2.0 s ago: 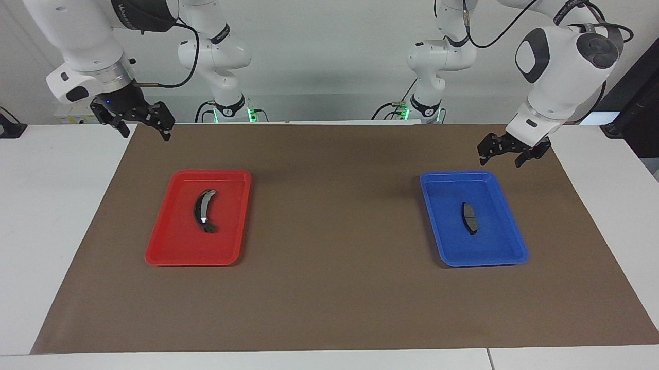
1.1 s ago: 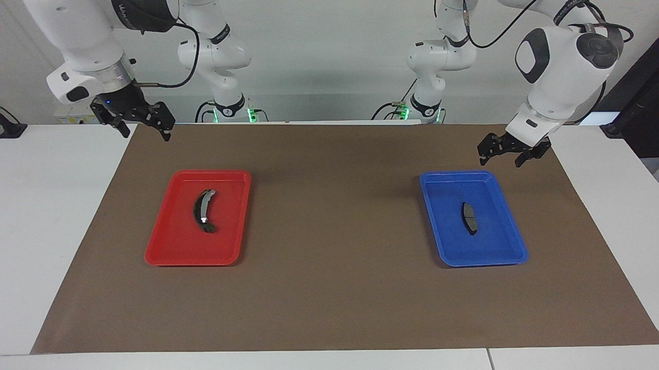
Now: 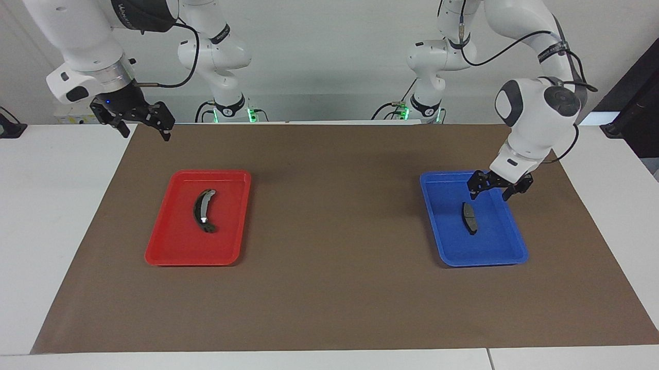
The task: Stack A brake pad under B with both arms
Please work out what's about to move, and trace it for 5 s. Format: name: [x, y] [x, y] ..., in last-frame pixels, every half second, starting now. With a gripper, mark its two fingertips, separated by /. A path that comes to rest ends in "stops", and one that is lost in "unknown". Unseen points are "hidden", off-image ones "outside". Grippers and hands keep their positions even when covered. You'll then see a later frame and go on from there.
small dark brake pad: [470, 218] [470, 218] [469, 218] [466, 217] [444, 212] [387, 208] [347, 208] [342, 213] stops
robot's left gripper: [476, 197]/[506, 198] [464, 220]/[490, 220] [463, 218]/[488, 219] [467, 219]/[478, 220] [444, 208]/[457, 210] [374, 204]/[386, 205] [341, 210]/[352, 210] [333, 213]/[347, 213] [347, 203]/[375, 202] [430, 188]/[461, 191] [485, 151]/[517, 154]
robot's right gripper: [127, 134]/[165, 138] [127, 134]/[165, 138] [127, 134]/[165, 138] [127, 134]/[165, 138] [127, 134]/[165, 138] [138, 152]/[174, 154] [175, 190]/[207, 190] [184, 208]/[214, 205] [188, 215]/[216, 211] [192, 216]/[214, 212] [198, 213]/[211, 211]

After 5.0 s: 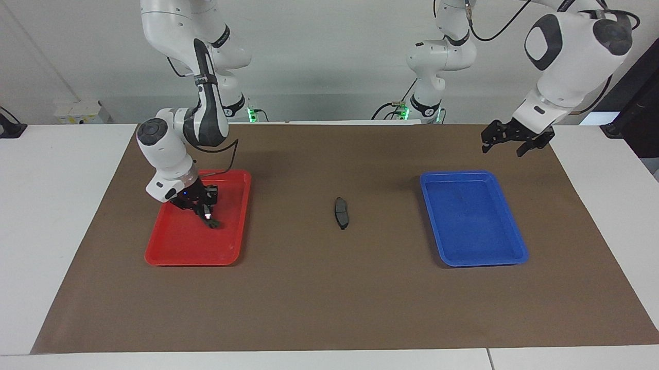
long curved brake pad: [206, 209] [222, 201] [267, 197] [311, 207] [333, 210] [337, 209] stops
robot's left gripper: [489, 149]/[521, 152] [509, 144]/[544, 148] [506, 145]/[540, 149] [505, 145]/[540, 148] [506, 145]/[540, 148] [507, 146]/[542, 150] [509, 149]/[544, 152] stops
robot's right gripper: [198, 213]/[210, 211] [213, 202]/[226, 201] [261, 197]/[274, 197] [302, 208]/[315, 207] [324, 215]/[336, 213] [325, 213]/[337, 211] [327, 213]/[339, 211] [328, 212]/[342, 209] [313, 206]/[342, 203] [237, 187]/[270, 190] [164, 162]/[199, 166]

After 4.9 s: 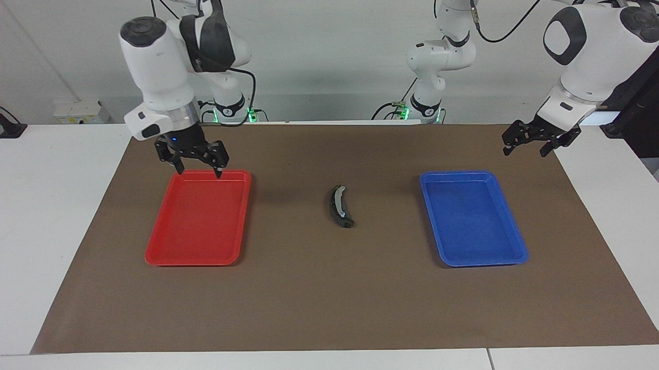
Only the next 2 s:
robot's right gripper: [181, 171]/[216, 175] [139, 129]/[174, 135] stops

